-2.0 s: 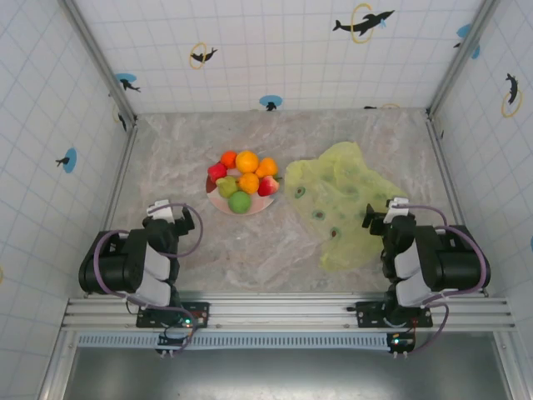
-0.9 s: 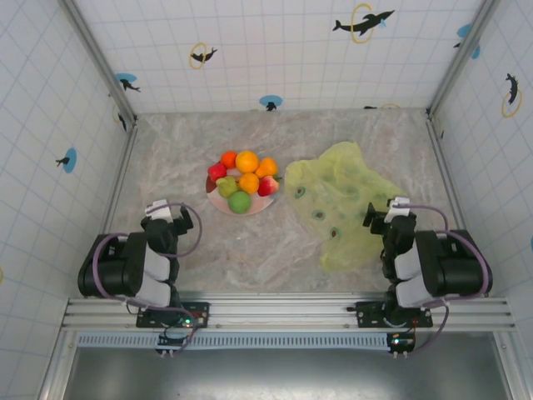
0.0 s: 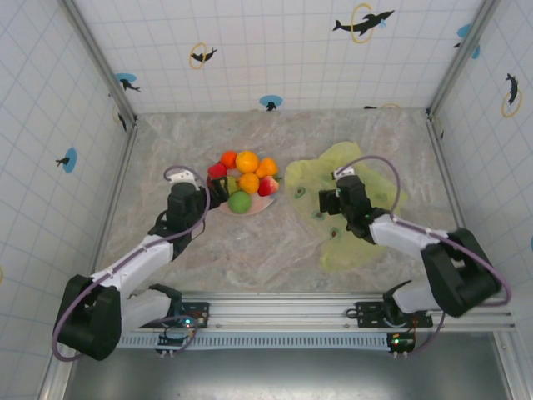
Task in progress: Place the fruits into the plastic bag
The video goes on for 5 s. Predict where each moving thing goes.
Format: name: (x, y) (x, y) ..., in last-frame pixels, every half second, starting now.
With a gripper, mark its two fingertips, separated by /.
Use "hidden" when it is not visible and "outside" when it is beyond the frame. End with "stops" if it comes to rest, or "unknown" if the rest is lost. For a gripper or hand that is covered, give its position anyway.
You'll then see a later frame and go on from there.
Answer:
yellow-green plastic bag: (345, 205) (345, 205) (348, 202) (347, 194) (349, 197) (347, 196) (347, 196) (347, 193) (348, 185) (345, 189) (339, 198)
robot's left gripper: (202, 187)/(224, 178) (205, 190)/(228, 181) (219, 191)/(242, 185) (276, 199)/(300, 207) (307, 186)/(318, 189) (313, 176)/(313, 176) (313, 173)/(313, 173) (313, 175)/(313, 175) (302, 187)/(302, 187) (299, 194)/(304, 193) (280, 202)/(298, 203)
robot's right gripper: (322, 192)/(348, 187) (319, 198)/(342, 190) (347, 181)/(348, 181) (353, 170)/(353, 170) (348, 172)/(348, 172) (348, 177)/(362, 174) (328, 201)/(351, 195) (344, 195)/(351, 194) (371, 165)/(371, 165) (368, 174)/(368, 174) (363, 179)/(363, 179)

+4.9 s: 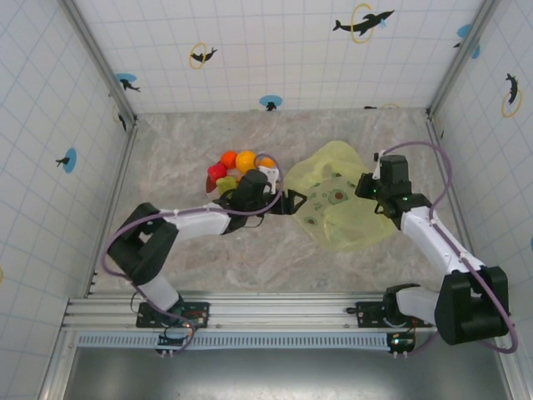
yellow-green plastic bag: (340, 198) (337, 199) (334, 195) (332, 194) (332, 195) (331, 195) (328, 193) (327, 195) (330, 198) stops
round green fruit: hidden (239, 202) (239, 202) (239, 202) (262, 212) (285, 222) (308, 203) (324, 191) (330, 189) (331, 191) (333, 193)
robot's left gripper: (287, 198)/(305, 199) (249, 201)/(267, 200) (223, 205)/(247, 203) (229, 201)/(251, 199) (231, 203)/(248, 201) (277, 217)/(291, 223) (304, 206)/(319, 212) (318, 192)/(335, 196) (314, 191)/(335, 196) (292, 205)/(310, 215) (234, 184)/(255, 185)
robot's right gripper: (363, 179)/(363, 179) (361, 177)/(361, 177) (359, 174)/(359, 174) (358, 173)/(358, 173) (358, 173)/(358, 173) (355, 174)/(356, 174) (349, 177)/(349, 177) (339, 188)/(339, 188) (343, 188)/(343, 188) stops

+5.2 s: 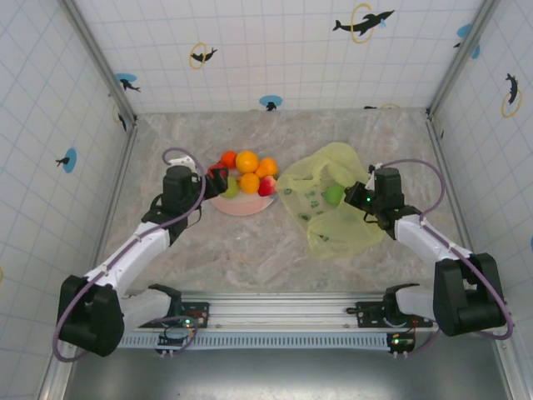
yellow-green pear: (227, 187) (228, 187) (228, 188) (230, 188) (231, 188) (229, 190) (226, 192) (246, 199) (294, 203) (305, 199) (305, 189)
robot's left gripper: (206, 178)/(227, 171) (209, 190)/(228, 178) (214, 192)/(232, 180) (217, 193)/(235, 181) (220, 190)/(236, 179) (221, 192)/(237, 180) (220, 192)/(233, 183) (233, 199)/(248, 194) (299, 199)/(314, 203) (306, 201)/(321, 205) (299, 178)/(316, 178)

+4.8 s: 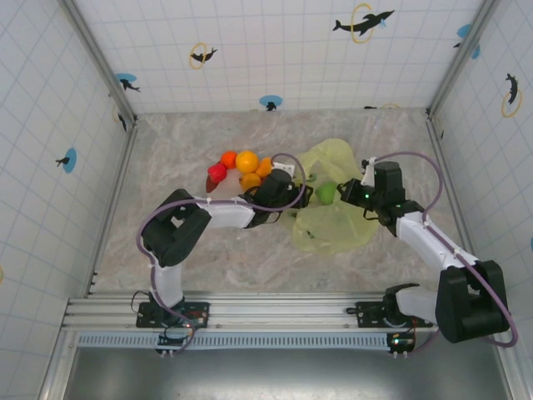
round green fruit: (327, 193) (325, 190) (327, 189) (331, 191) (332, 191) (334, 191) (339, 197) hidden (331, 190) stops
yellow-green pear: (301, 194) (310, 182) (312, 183) (313, 185) (313, 187) (314, 189) (318, 190) hidden (321, 185) stops
robot's left gripper: (296, 189)/(313, 191) (302, 174)/(320, 173) (304, 176)/(325, 176) (292, 190)/(312, 194) (272, 203)/(292, 205) (295, 201)/(296, 201) (309, 193)/(309, 193) (291, 205)/(298, 206) (241, 188)/(264, 188) (231, 185)/(257, 181) (240, 180)/(262, 177)
robot's right gripper: (338, 187)/(338, 187) (332, 190)/(332, 190) (336, 189)/(336, 189) (339, 188)/(339, 188) (339, 189)/(340, 189) (342, 190)/(342, 190) (362, 171)/(362, 171) (351, 187)/(351, 187) (344, 181)/(344, 181) stops

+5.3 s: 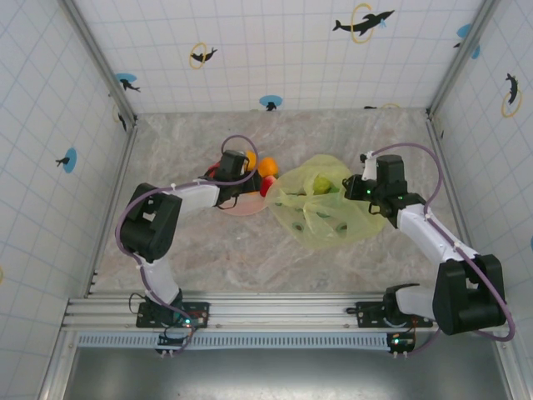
small orange: (251, 183) (269, 198) (287, 212) (303, 213) (317, 205) (326, 210) (326, 214) (319, 208) (316, 204) stops
robot's left gripper: (241, 182)/(260, 179) (235, 186)/(250, 183) (277, 208)/(290, 212) (305, 209)/(318, 214) (319, 201)/(332, 204) (324, 201)/(339, 202) (316, 199)/(333, 203) (294, 199)/(310, 208) (262, 186)/(279, 192) (202, 169)/(227, 162) (203, 170)/(229, 164)

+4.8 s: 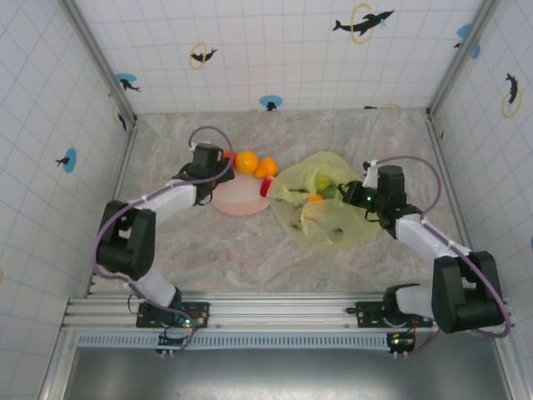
red fruit: hidden hidden hidden hidden hidden (261, 201) hidden (302, 187) (304, 186) (306, 187) (309, 189)
robot's left gripper: (201, 171)/(227, 165) (205, 171)/(229, 166) (208, 176)/(228, 172) (209, 175)/(225, 172) (211, 184)/(227, 181) (282, 216)/(294, 222) (307, 204)/(320, 210) (292, 185)/(308, 188) (299, 183)/(316, 186) (298, 183)/(318, 186) (285, 193)/(304, 200)

